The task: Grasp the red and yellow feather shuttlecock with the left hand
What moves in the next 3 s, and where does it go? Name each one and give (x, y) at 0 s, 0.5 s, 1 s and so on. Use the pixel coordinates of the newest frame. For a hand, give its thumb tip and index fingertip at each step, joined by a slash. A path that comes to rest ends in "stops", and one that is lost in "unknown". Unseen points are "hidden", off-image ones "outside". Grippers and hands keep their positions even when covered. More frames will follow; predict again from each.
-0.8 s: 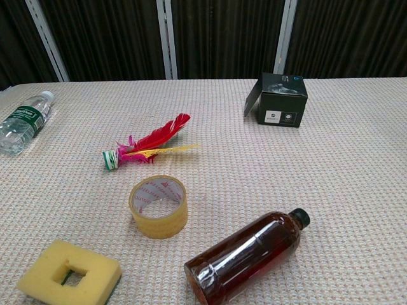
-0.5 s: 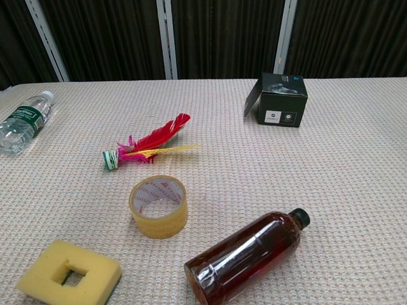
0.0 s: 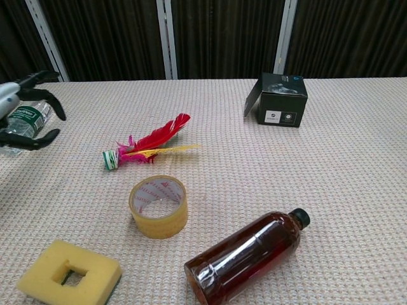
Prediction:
red and yellow feather shuttlecock: (146, 144) (146, 144) (147, 144) (148, 145) (142, 143) (112, 140) (83, 136)
left robot hand: (58, 131)/(64, 119) (110, 132)/(113, 118) (152, 138)/(153, 121) (170, 144)/(168, 126) (163, 135)/(158, 119) (120, 117)/(115, 107) outside

